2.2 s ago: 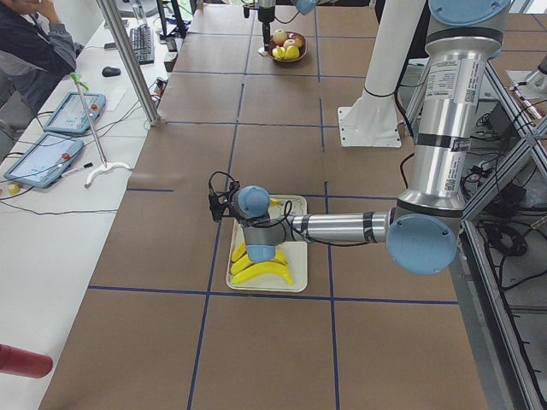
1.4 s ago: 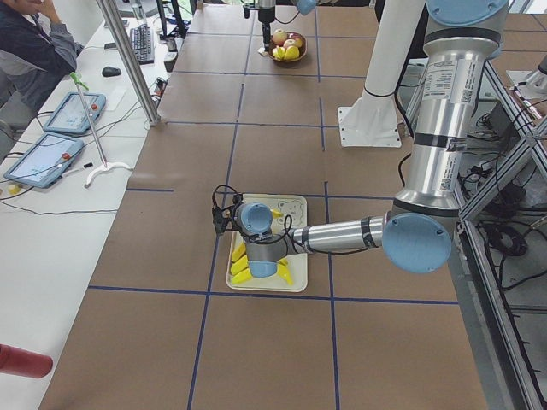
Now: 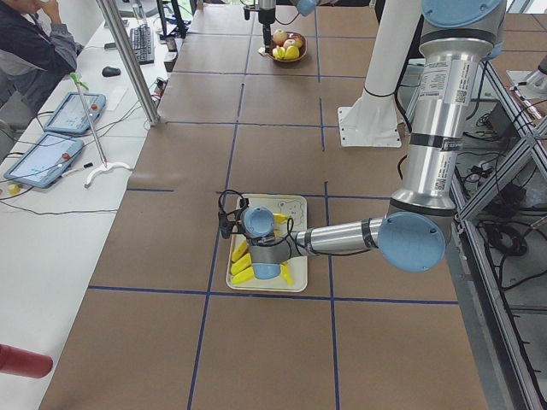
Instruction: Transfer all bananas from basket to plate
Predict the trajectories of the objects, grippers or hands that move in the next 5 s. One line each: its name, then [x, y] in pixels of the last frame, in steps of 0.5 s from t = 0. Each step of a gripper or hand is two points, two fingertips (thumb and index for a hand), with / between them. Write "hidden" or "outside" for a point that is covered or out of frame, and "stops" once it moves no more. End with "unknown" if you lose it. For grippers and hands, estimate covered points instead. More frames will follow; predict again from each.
person's hand: [40, 6]/[39, 1] [38, 7]/[36, 2] [37, 8]/[34, 2] [37, 8]/[35, 2] [37, 8]/[35, 2] [36, 8]/[34, 2] stops
robot's left gripper: [245, 224]/[243, 213] [247, 224]/[244, 211] [245, 224]/[242, 209] [240, 231]/[239, 207] [229, 243]/[232, 218] [214, 257]/[224, 233] [193, 271]/[210, 251] [187, 294]/[209, 275] [214, 307]/[227, 278] [236, 302]/[241, 270] [244, 307]/[249, 275]
robot's right gripper: [267, 53]/[266, 45] [267, 53]/[266, 45] [267, 53]/[266, 45] [266, 52]/[265, 43] [265, 51]/[264, 42] [264, 49]/[263, 41] [263, 46]/[261, 37] [259, 37]/[255, 28] [260, 22]/[255, 14] [271, 8]/[267, 1] [285, 4]/outside

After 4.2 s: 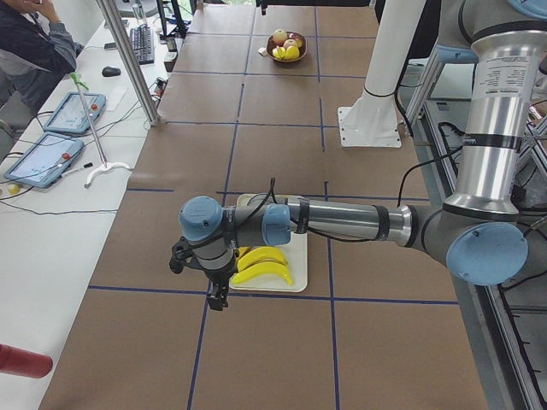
robot's left gripper: [224, 305]/[234, 274] [239, 302]/[244, 271] [244, 308]/[249, 276] [245, 303]/[252, 271] [250, 303]/[255, 272] [253, 304]/[258, 272] stops
robot's right gripper: [263, 16]/[258, 9] [278, 6]/outside [286, 4]/outside [281, 2]/outside stops

